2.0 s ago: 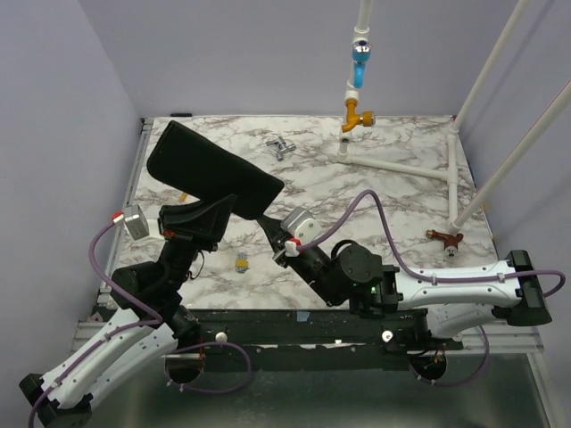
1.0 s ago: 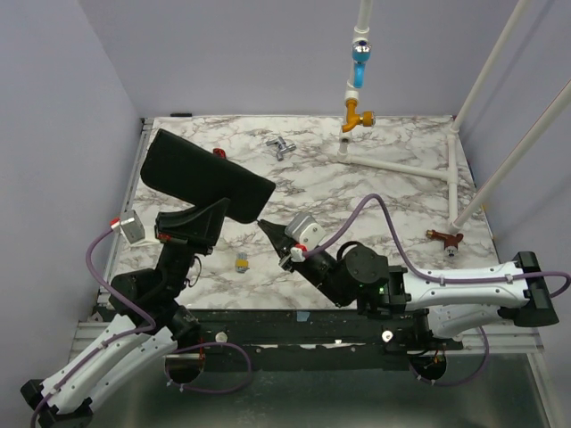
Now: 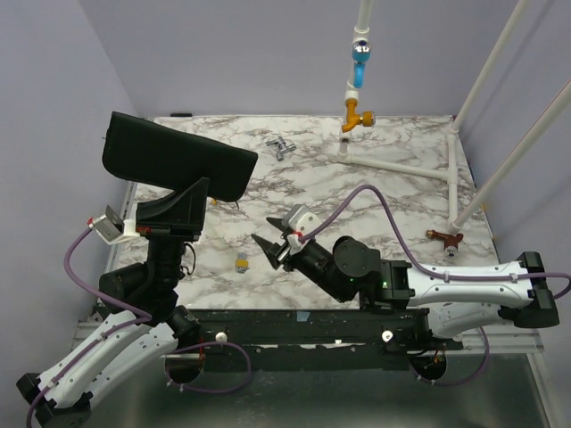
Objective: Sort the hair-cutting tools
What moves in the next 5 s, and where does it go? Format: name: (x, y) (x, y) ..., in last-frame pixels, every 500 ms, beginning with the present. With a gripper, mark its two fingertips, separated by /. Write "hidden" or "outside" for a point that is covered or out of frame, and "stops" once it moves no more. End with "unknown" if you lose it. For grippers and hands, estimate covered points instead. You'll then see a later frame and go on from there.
black zippered case: (178, 158) (183, 158) (184, 159) (181, 160) (180, 162) (187, 165) (190, 170) (191, 175) (182, 173) (182, 172) (188, 172)
robot's left gripper: (205, 174)/(205, 175) (209, 175)/(209, 175) (209, 176)/(209, 177) (207, 177)/(207, 178) (205, 180)/(205, 180) (210, 183)/(210, 184) (212, 188)/(212, 189) (213, 191)/(213, 192) (199, 188)/(200, 189) (207, 187)/(207, 188) (211, 188)/(212, 188)
robot's right gripper: (251, 235)/(265, 218) (241, 224)/(262, 202) (231, 212)/(246, 197) (229, 205)/(240, 194) (233, 201)/(233, 200) (241, 201)/(241, 201) (249, 200)/(249, 200) (257, 198)/(257, 198) (268, 197)/(268, 197) (231, 225)/(248, 205) (229, 214)/(238, 205)

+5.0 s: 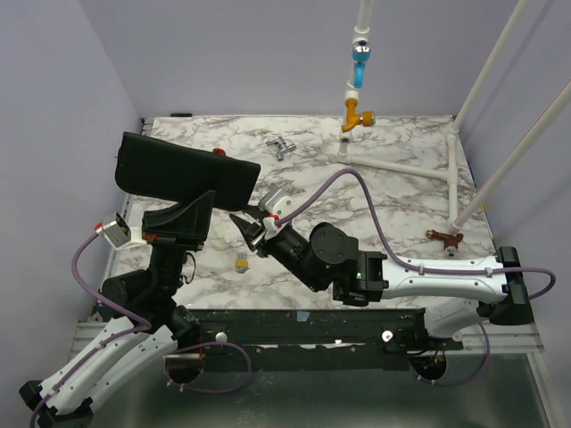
black zippered case: (186, 172) (208, 175) (230, 178) (249, 182) (259, 189) (276, 204) (279, 221) (279, 222) (241, 190) (226, 183) (221, 181)
robot's left gripper: (212, 188)/(212, 188) (196, 190)/(196, 191) (224, 201)/(224, 202) (263, 203)/(263, 203) (252, 202)/(258, 208) (237, 203)/(245, 207) (257, 212)/(257, 216) (262, 218)/(262, 218) (223, 194)/(223, 196) (212, 190)/(213, 193) (207, 187)/(208, 188)
robot's right gripper: (229, 214)/(238, 206) (254, 203)/(275, 179) (290, 210)/(280, 191) (280, 209)/(277, 201) (289, 202)/(288, 202) (301, 216)/(301, 216) (305, 231)/(305, 231) (304, 224)/(305, 223) (325, 204)/(339, 190) (268, 224)/(298, 202) (290, 211)/(315, 194)

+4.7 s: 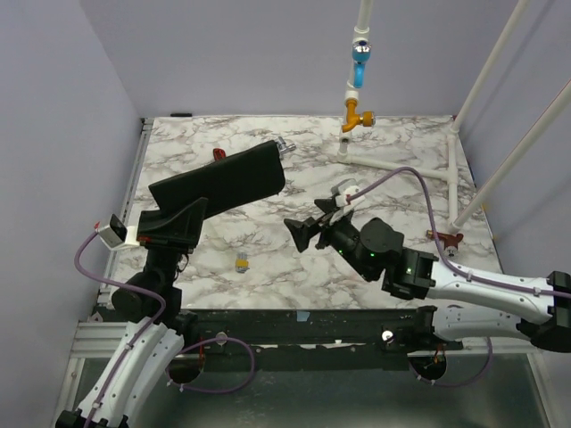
black zippered case: (219, 182) (223, 180) (226, 178) (226, 178) (226, 179) (227, 179) (229, 178) (232, 177) (229, 176) (235, 177) (237, 176)
robot's left gripper: (204, 191)/(204, 193) (210, 186)/(210, 187) (211, 186)/(211, 186) (211, 186)/(211, 187) (211, 186)/(211, 187) (214, 185)/(214, 186) (215, 184)/(216, 185) (216, 183)/(217, 184) (211, 185)/(212, 188) (217, 185)/(218, 188) (219, 185)/(220, 188)
robot's right gripper: (286, 218)/(313, 200) (279, 207)/(302, 191) (271, 195)/(285, 187) (278, 189)/(283, 186) (278, 190)/(278, 190) (272, 203)/(272, 202) (261, 219)/(270, 209) (271, 211)/(287, 196) (271, 206)/(290, 190) (265, 212)/(283, 192) (266, 200)/(283, 183)

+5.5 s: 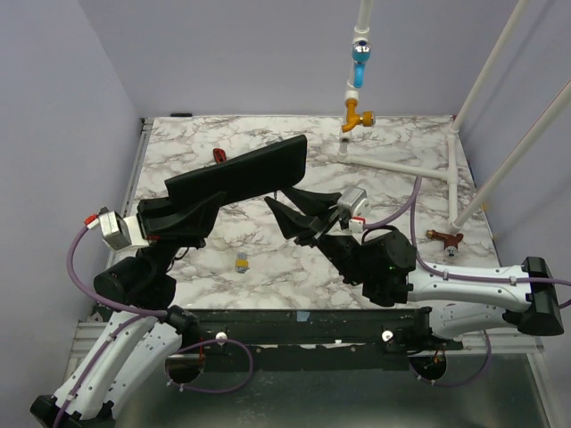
black zippered case: (237, 174) (237, 174) (236, 174) (239, 178) (243, 192) (247, 208) (262, 204) (281, 213) (287, 232) (282, 242) (281, 241)
robot's left gripper: (220, 183)/(221, 187) (220, 184)/(222, 187) (219, 183)/(221, 187) (220, 186)/(221, 189) (225, 192)/(226, 194) (229, 210)/(231, 213) (239, 205)/(241, 207) (278, 220)/(280, 220) (267, 227)/(287, 220) (229, 228)/(253, 216) (220, 241)/(245, 228)
robot's right gripper: (266, 197)/(278, 185) (266, 192)/(272, 187) (269, 190)/(270, 189) (290, 183)/(290, 183) (302, 189)/(303, 189) (308, 191)/(308, 191) (305, 201)/(341, 179) (304, 228)/(337, 213) (311, 241)/(343, 229) (305, 244)/(335, 234) (330, 216)/(358, 218)

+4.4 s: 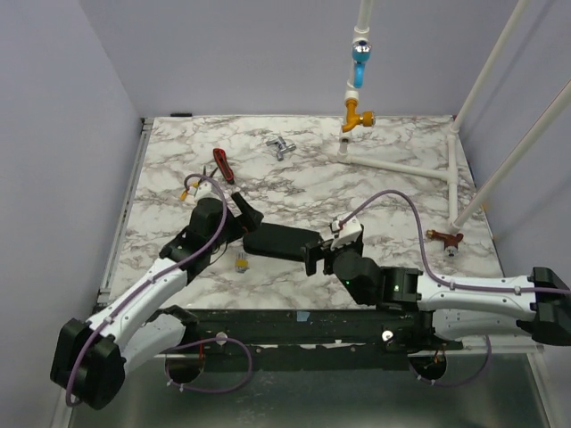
robot's left gripper: (237, 226)/(261, 214) (221, 239)/(245, 227) (219, 243)/(243, 231) (219, 247)/(243, 237) (215, 247)/(240, 237) (199, 244)/(223, 226) (194, 239)/(219, 219) (195, 215)/(224, 207) (200, 203)/(230, 197) (202, 191)/(233, 183) (213, 202)/(241, 193)
robot's right gripper: (303, 246)/(335, 234) (329, 218)/(358, 219) (322, 219)/(352, 220) (312, 238)/(335, 237) (308, 237)/(328, 235) (311, 232)/(331, 228) (313, 231)/(334, 226) (314, 226)/(335, 222) (310, 210)/(334, 209) (309, 211)/(334, 209) (299, 211)/(327, 210)

